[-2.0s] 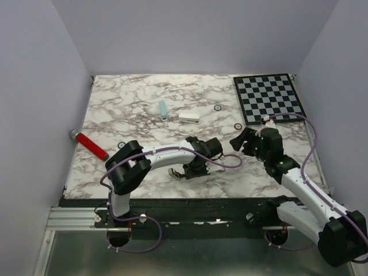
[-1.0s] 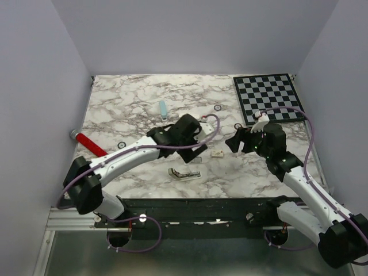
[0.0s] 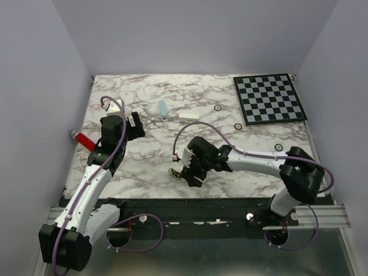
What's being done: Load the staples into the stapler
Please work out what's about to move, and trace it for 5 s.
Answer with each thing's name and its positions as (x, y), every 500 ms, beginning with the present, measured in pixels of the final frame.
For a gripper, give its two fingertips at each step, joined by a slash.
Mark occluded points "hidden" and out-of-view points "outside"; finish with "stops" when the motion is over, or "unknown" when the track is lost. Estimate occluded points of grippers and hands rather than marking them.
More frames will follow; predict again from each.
beige stapler: (185, 174) (184, 174) (181, 171) (174, 155) stops
robot's left gripper: (121, 126)/(141, 123) (121, 125)/(141, 122) (117, 124)/(138, 121) (108, 128)/(129, 122) (110, 129)/(130, 123) (112, 128)/(132, 122) (113, 128)/(133, 123) stops
robot's right gripper: (189, 185)/(192, 172) (183, 178)/(184, 170) (179, 174)/(180, 172) (173, 157)/(175, 155) (173, 158)/(179, 153) (174, 163)/(181, 158) (173, 167)/(180, 162) (178, 154)/(186, 149) (188, 152)/(191, 151) (187, 158)/(189, 156) (190, 156)/(193, 154)

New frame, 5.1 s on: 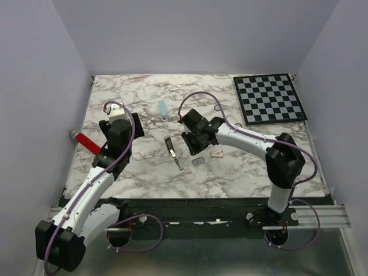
robot's right gripper: (191, 154)/(195, 152) (194, 160)/(198, 159) (195, 162)/(198, 161) (194, 161)/(197, 161) (194, 162)/(197, 161) (195, 161)/(196, 161) (183, 153)/(184, 152) (176, 159)/(177, 159) stops

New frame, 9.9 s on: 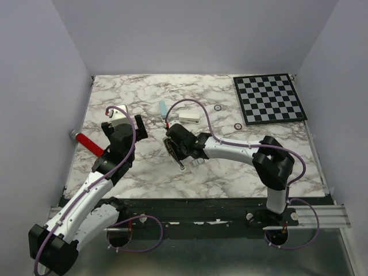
robot's left gripper: (118, 128)/(139, 123) (118, 127)/(139, 123) (130, 126)/(150, 124) (148, 134)/(166, 133) (155, 140)/(170, 139) (153, 139)/(165, 138) (157, 141)/(166, 141) (162, 141)/(166, 141) (172, 147)/(176, 147) (170, 151)/(176, 152) (156, 147)/(169, 147)
robot's right gripper: (175, 156)/(179, 153) (180, 161)/(184, 158) (184, 164)/(189, 160) (179, 168)/(184, 163) (180, 167)/(182, 165) stops

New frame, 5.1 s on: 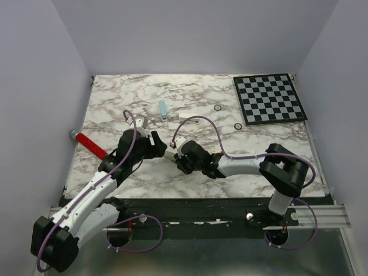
beige stapler: (175, 159) (174, 159) (174, 159) hidden hidden hidden hidden (223, 121) stops
robot's left gripper: (153, 146)/(167, 146) (131, 137)/(149, 133) (118, 133)/(138, 130) (116, 132)/(136, 129) (115, 132)/(135, 128) (115, 132)/(135, 128) (116, 132)/(136, 128) (123, 134)/(143, 131) (137, 124)/(155, 120) (154, 105)/(169, 101) (160, 113)/(164, 112)
robot's right gripper: (178, 166)/(180, 164) (179, 171)/(185, 163) (172, 159)/(180, 149) (177, 166)/(182, 160) (179, 166)/(182, 163) (179, 165)/(182, 161) (198, 131)/(202, 129) (222, 127)/(227, 126) (218, 127)/(231, 125) (228, 130)/(246, 129) (231, 137)/(249, 137)

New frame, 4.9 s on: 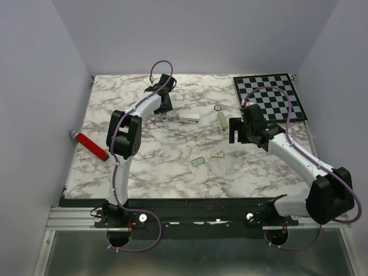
light blue stapler: (163, 110) (158, 135) (160, 147) hidden hidden (164, 148) (164, 147) (164, 147) (165, 145) (181, 136) (187, 133)
robot's left gripper: (159, 112)/(166, 111) (152, 134)/(157, 132) (160, 151)/(167, 148) (162, 160)/(175, 151) (173, 151)/(185, 142) (163, 129)/(181, 128) (162, 133)/(176, 137) (165, 138)/(172, 141) (167, 137)/(172, 138) (185, 125)/(189, 127) (190, 122)/(194, 126)
robot's right gripper: (231, 138)/(249, 137) (229, 137)/(247, 136) (225, 137)/(242, 136) (223, 138)/(240, 136) (224, 137)/(241, 135) (226, 138)/(242, 133) (224, 142)/(240, 137) (224, 144)/(240, 139) (216, 143)/(231, 139) (197, 128)/(209, 126) (195, 129)/(199, 128)

